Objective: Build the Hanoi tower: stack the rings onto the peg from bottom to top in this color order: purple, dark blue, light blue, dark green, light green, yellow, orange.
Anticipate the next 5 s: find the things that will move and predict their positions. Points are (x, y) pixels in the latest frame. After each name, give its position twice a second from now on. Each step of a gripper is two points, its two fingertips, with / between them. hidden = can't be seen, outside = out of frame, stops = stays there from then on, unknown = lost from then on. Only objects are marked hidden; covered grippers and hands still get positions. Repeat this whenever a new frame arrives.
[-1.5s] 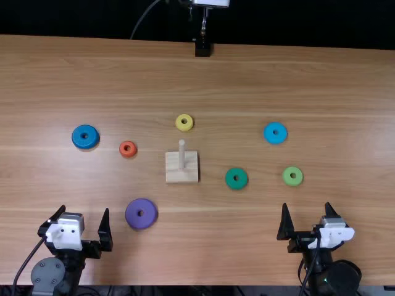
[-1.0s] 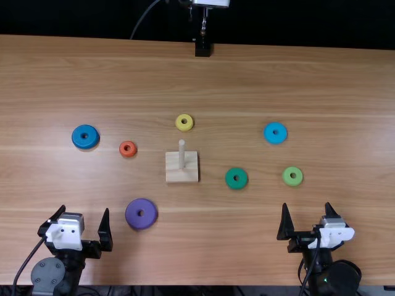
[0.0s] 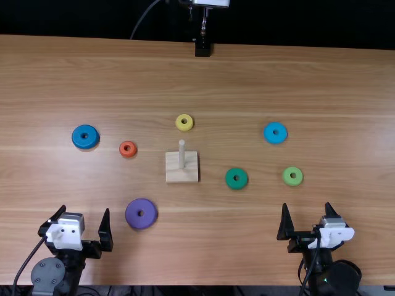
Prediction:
robot's left gripper: (68, 207)/(108, 210) (55, 192)/(101, 197) (79, 196)/(120, 201) (110, 206)/(145, 222) (112, 206)/(145, 225) (126, 199)/(157, 220) (122, 210)/(153, 230) (129, 199)/(159, 218) (130, 198)/(160, 218) (132, 205)/(161, 224) (132, 211)/(160, 228)

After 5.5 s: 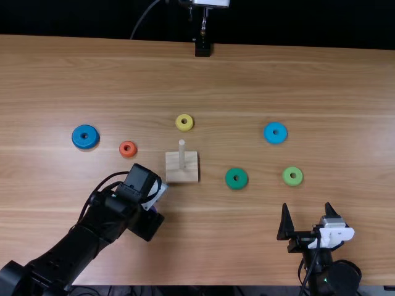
purple ring: (141, 213) hidden (149, 154) hidden hidden hidden hidden hidden hidden (183, 149) (183, 168)
robot's left gripper: (127, 209)/(152, 225) (115, 189)/(143, 206) (124, 152)/(158, 165) (141, 130)/(177, 139) (155, 135)/(190, 144) (161, 135)/(195, 144) (167, 133)/(201, 143) (167, 134)/(201, 144) (166, 135)/(200, 145) (165, 142)/(199, 152) (167, 150)/(204, 160)

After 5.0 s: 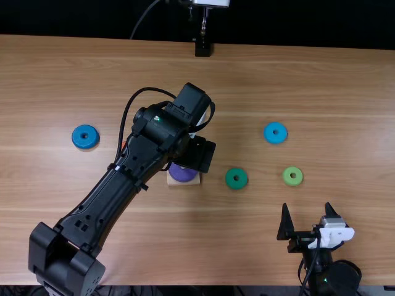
dark blue ring: (85, 137) (85, 137) (85, 137) hidden hidden hidden (85, 137) (85, 137) (86, 136) (97, 128) (139, 134)
robot's left gripper: (167, 150)/(204, 160) (142, 103)/(184, 106) (45, 109)/(87, 99) (58, 137)/(95, 143) (63, 128)/(98, 134) (67, 136)/(101, 142) (67, 130)/(101, 136) (72, 131)/(97, 135) (71, 133)/(96, 137) (84, 119)/(112, 125) (128, 124)/(157, 131)

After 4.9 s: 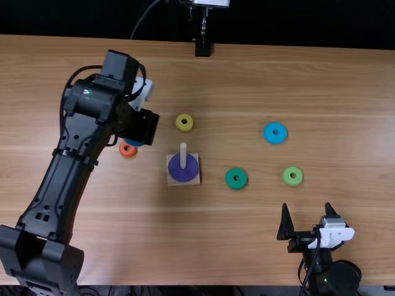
dark blue ring: (136, 134) (162, 135) (173, 138) (181, 141) (181, 143) (180, 145) (182, 147) (183, 151) (183, 165) stops
robot's left gripper: (123, 124)/(152, 131) (150, 126)/(180, 132) (165, 129)/(194, 136) (169, 131)/(199, 139) (169, 133)/(199, 140) (168, 136)/(198, 143) (170, 138)/(199, 145) (170, 139)/(201, 147) (169, 139)/(204, 148) (125, 83)/(169, 88) (52, 152)/(97, 149)

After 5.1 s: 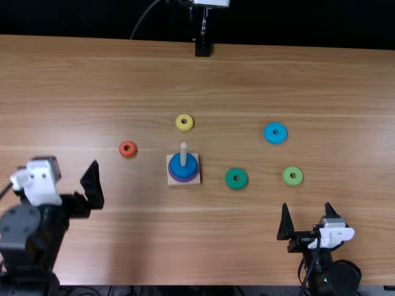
robot's left gripper: (52, 164)/(97, 162) (54, 201)/(96, 199) (61, 203)/(102, 202) (62, 206)/(103, 206) (64, 205)/(106, 209) stops
robot's right gripper: (284, 204)/(324, 203) (284, 204)/(324, 203) (284, 204)/(324, 203) (284, 204)/(324, 203) (284, 204)/(324, 203) (284, 204)/(324, 203) (284, 204)/(324, 203) (285, 203)/(325, 202) (306, 162)/(354, 160) (275, 116)/(313, 115) (260, 119)/(294, 118)

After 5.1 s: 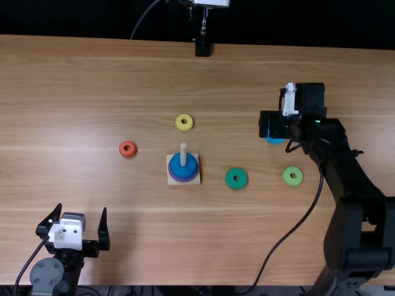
light blue ring: (275, 133) (275, 133) (275, 133) hidden hidden (257, 142) hidden hidden hidden hidden hidden
robot's right gripper: (259, 119)/(292, 118) (260, 125)/(293, 124) (260, 132)/(293, 131) (260, 132)/(293, 132) (265, 130)/(288, 130) (251, 143)/(274, 140) (223, 139)/(248, 130) (195, 140)/(221, 126) (179, 148)/(204, 132) (170, 148)/(195, 131) (169, 150)/(193, 133)

